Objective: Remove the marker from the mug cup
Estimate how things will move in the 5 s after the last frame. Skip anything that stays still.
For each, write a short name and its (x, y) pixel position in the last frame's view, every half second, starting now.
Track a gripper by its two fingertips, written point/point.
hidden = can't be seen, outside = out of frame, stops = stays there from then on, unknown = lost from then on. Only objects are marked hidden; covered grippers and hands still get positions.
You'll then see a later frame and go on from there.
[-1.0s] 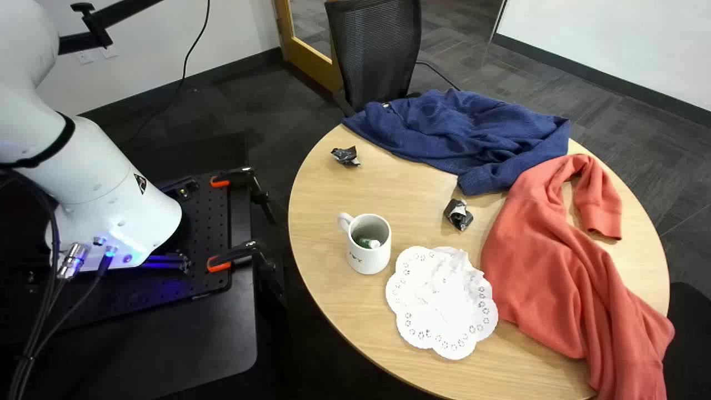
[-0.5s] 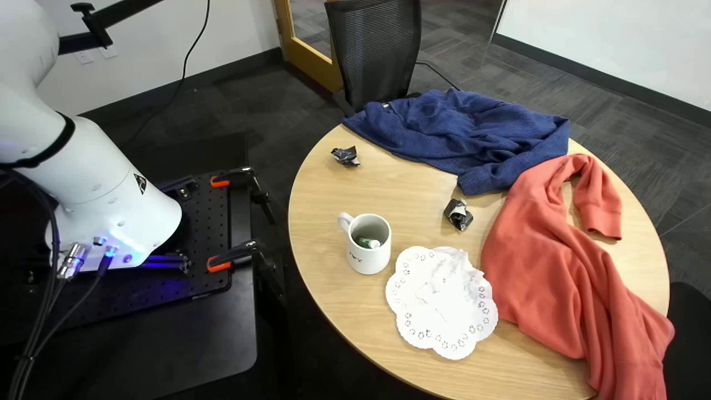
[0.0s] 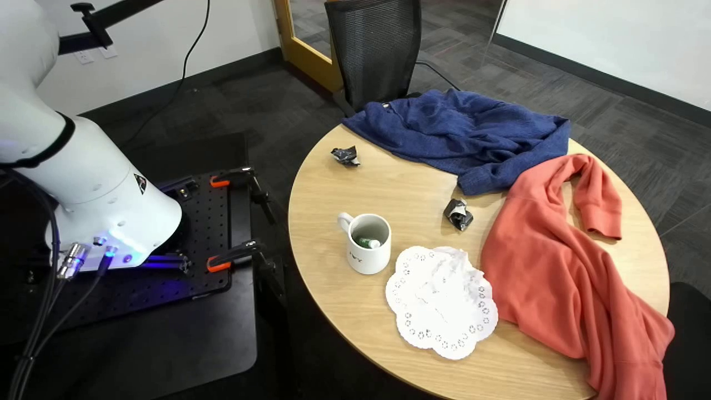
gripper: outside (321, 62)/(328, 30) (327, 132)/(350, 98) (326, 157)/(354, 127) (324, 163)/(353, 134) (332, 189)/(361, 160) (339, 211)/(369, 184) (340, 216)/(369, 189) (348, 222)/(368, 202) (351, 229)/(368, 213) (359, 234)/(373, 221)

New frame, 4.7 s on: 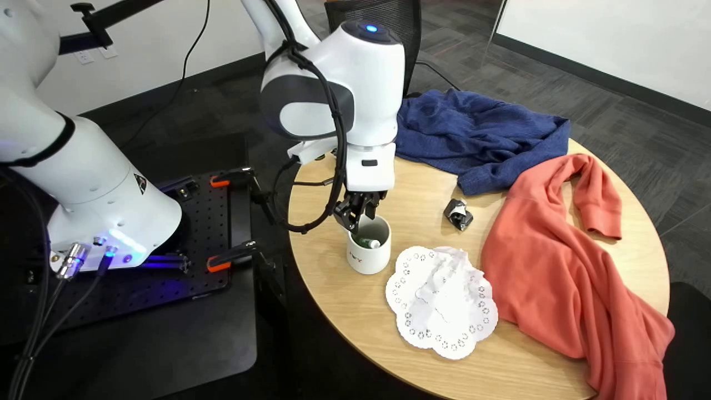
green marker with white end: (368, 243) (368, 243) (369, 243) (372, 243) (377, 243) (385, 239) (400, 217) (410, 181) (396, 148) (384, 143) (394, 176)
gripper: (355, 231)/(370, 217) (361, 236)/(375, 225) (365, 243)/(378, 232) (369, 249)/(378, 241) (377, 249)/(383, 243) (384, 244)/(391, 238) (406, 226)/(413, 218) (418, 179)/(423, 171) (405, 144)/(408, 136) (382, 139)/(385, 133) (399, 180)/(402, 175)

